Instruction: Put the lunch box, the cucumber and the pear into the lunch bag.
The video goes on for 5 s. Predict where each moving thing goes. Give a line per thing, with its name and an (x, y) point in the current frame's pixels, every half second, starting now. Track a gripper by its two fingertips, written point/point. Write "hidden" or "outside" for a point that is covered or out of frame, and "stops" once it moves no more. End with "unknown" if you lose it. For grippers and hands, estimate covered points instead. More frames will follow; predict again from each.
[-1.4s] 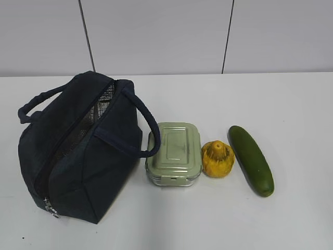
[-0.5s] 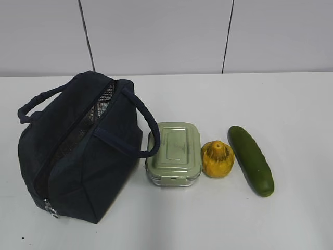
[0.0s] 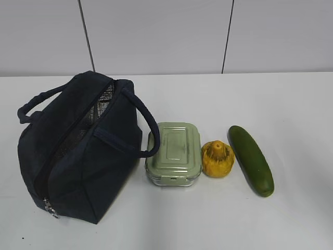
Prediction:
green cucumber: (251, 160) (251, 160) (251, 160) (252, 161) (253, 161) (198, 131) (106, 81) (84, 82) (90, 123) hidden hidden
robot's left gripper: outside outside (4, 140)/(20, 141) (34, 145)/(42, 146) (43, 145)/(43, 145) (44, 142)/(45, 142) (49, 141)/(50, 141) stops
robot's right gripper: outside (272, 142)/(302, 137) (257, 145)/(284, 140) (243, 133)/(268, 129) (234, 151)/(257, 147) (234, 115)/(248, 113) (89, 45)/(107, 50) (68, 76)/(86, 79) (69, 65)/(101, 68) (191, 93)/(214, 87) (211, 143)/(234, 134)

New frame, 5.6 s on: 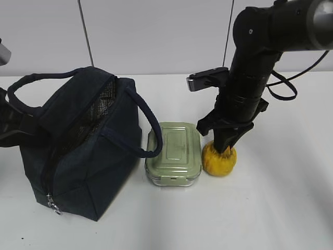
yellow pear: (219, 158) (146, 62) (101, 110) hidden hidden hidden hidden hidden hidden hidden hidden
lunch box with green lid: (174, 154) (174, 154) (174, 154) (174, 154) (174, 154) (174, 154) (174, 154) (178, 152) (164, 131) (108, 83) (82, 86)
robot's right gripper: (219, 149)/(224, 147) (155, 51)/(159, 50) (105, 107)/(110, 106) (107, 85)/(130, 79) (202, 121)/(220, 127) (189, 142)/(207, 152) (183, 146)/(200, 157) (184, 146)/(193, 153) (214, 126)/(224, 131) (165, 39)/(175, 48) (114, 87)/(128, 92)

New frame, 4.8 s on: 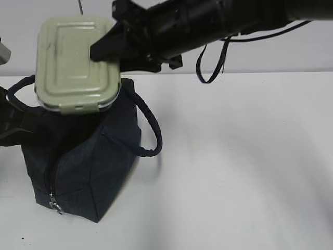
dark blue lunch bag: (81, 145) (85, 146) (86, 147) (94, 138) (102, 129) (111, 120) (145, 137) (165, 147) stops
lunch box with green lid: (78, 65) (88, 116) (88, 149) (96, 142) (103, 135) (112, 128) (145, 141) (163, 148) stops
robot's left gripper: (51, 140)/(51, 140) (52, 138)/(52, 138) (52, 138)/(52, 138) (52, 139)/(52, 139) (52, 139)/(52, 139) (82, 111)/(82, 111) (132, 126)/(133, 126) (120, 98)/(137, 98) (89, 103)/(106, 107) (84, 111)/(101, 115) (84, 113)/(101, 117)
robot's right gripper: (97, 52)/(112, 61) (126, 115)/(141, 117) (80, 125)/(106, 126) (104, 85)/(133, 82) (112, 129)/(128, 127) (151, 91)/(151, 91) (203, 114)/(203, 114) (188, 86)/(215, 79) (178, 153)/(203, 128) (200, 212)/(221, 182) (188, 229)/(208, 203)

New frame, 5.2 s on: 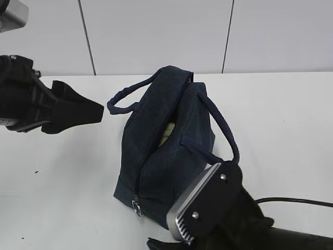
dark blue lunch bag: (165, 147) (165, 147) (165, 147) (165, 147) (165, 147) (164, 147) (162, 147) (159, 150) (157, 151) (157, 152) (150, 158)
robot's left gripper: (84, 110)/(101, 114) (85, 109)/(102, 112) (84, 107)/(101, 110) (84, 106)/(101, 109) (84, 106)/(101, 109) (83, 107)/(100, 111) (79, 130)/(93, 142) (106, 142)/(117, 156) (118, 155)/(118, 156) (119, 160)/(120, 160) (104, 185)/(104, 186)
robot's right gripper: outside/(179, 221) outside/(163, 232) (124, 240)/(141, 226) (122, 224)/(137, 214) (139, 215)/(139, 215) (135, 214)/(136, 214) (134, 147)/(135, 147) (133, 120)/(134, 120) (131, 124)/(131, 123) (163, 74)/(163, 73) (202, 75)/(202, 75)

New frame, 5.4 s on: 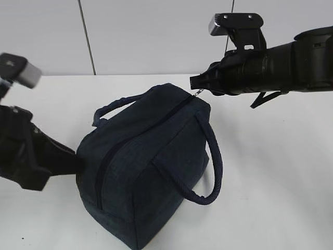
dark blue lunch bag: (144, 164) (143, 164) (143, 164) (142, 139) stops
robot's left gripper: (77, 162)/(83, 168) (106, 75)/(121, 78) (156, 102)/(164, 103) (154, 76)/(155, 76) (105, 90)/(122, 96) (25, 59)/(46, 65) outside stops
robot's right gripper: (201, 82)/(201, 82) (195, 81)/(195, 81) (195, 81)/(195, 81) (208, 104)/(208, 104) (197, 81)/(220, 83) (258, 126)/(286, 121) outside outside stops

